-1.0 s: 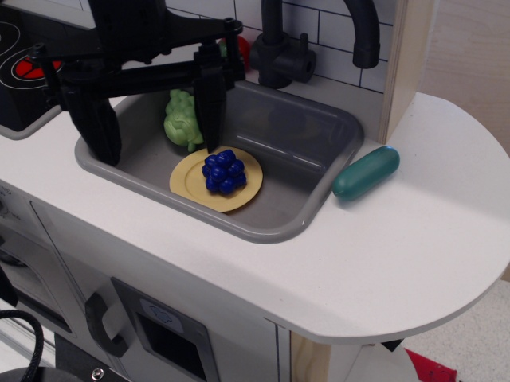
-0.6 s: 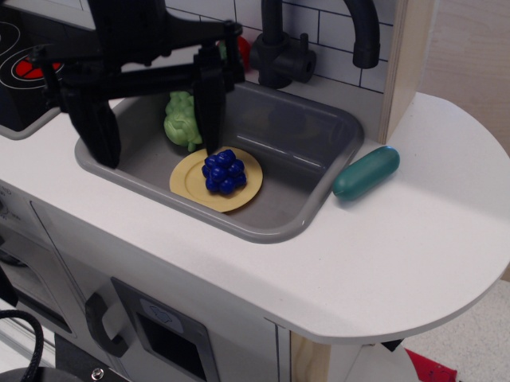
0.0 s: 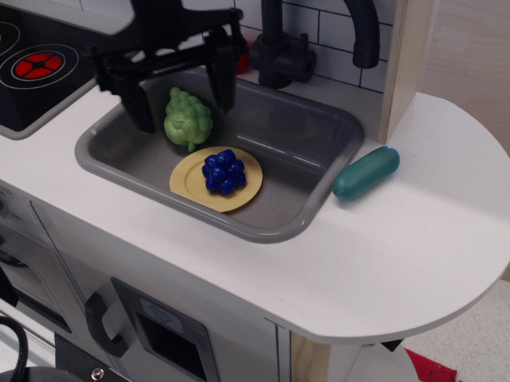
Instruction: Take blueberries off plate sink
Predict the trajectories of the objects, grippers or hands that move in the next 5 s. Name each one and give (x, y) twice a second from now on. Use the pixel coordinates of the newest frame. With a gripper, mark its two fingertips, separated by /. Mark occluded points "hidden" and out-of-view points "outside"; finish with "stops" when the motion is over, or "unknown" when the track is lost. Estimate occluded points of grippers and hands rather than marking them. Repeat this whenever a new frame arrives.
blue toy blueberries: (224, 171) (224, 171) (224, 171) (224, 171) (224, 171) (227, 172) (226, 168) (232, 149) (275, 132) (280, 145) (285, 157)
black robot gripper: (148, 132)/(226, 111) (174, 142)/(242, 121) (201, 153)/(257, 132) (195, 156)/(248, 135) (205, 174)/(254, 147) (207, 184)/(256, 160) (206, 185)/(249, 163) (214, 166)/(253, 144) (258, 150)/(293, 129) (263, 163)/(298, 141) (269, 174)/(304, 151)

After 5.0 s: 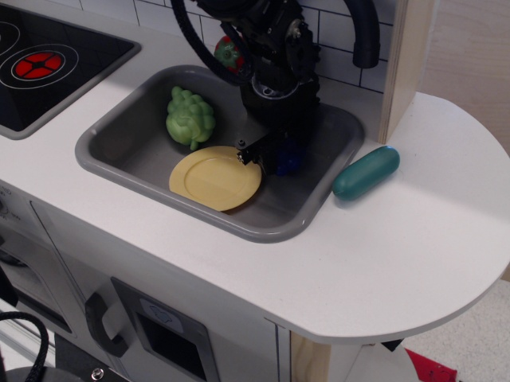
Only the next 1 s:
blue toy blueberries: (285, 157) (291, 166) (297, 174)
black robot gripper: (269, 174)/(304, 151) (275, 152)/(310, 121) (281, 131)/(317, 90)

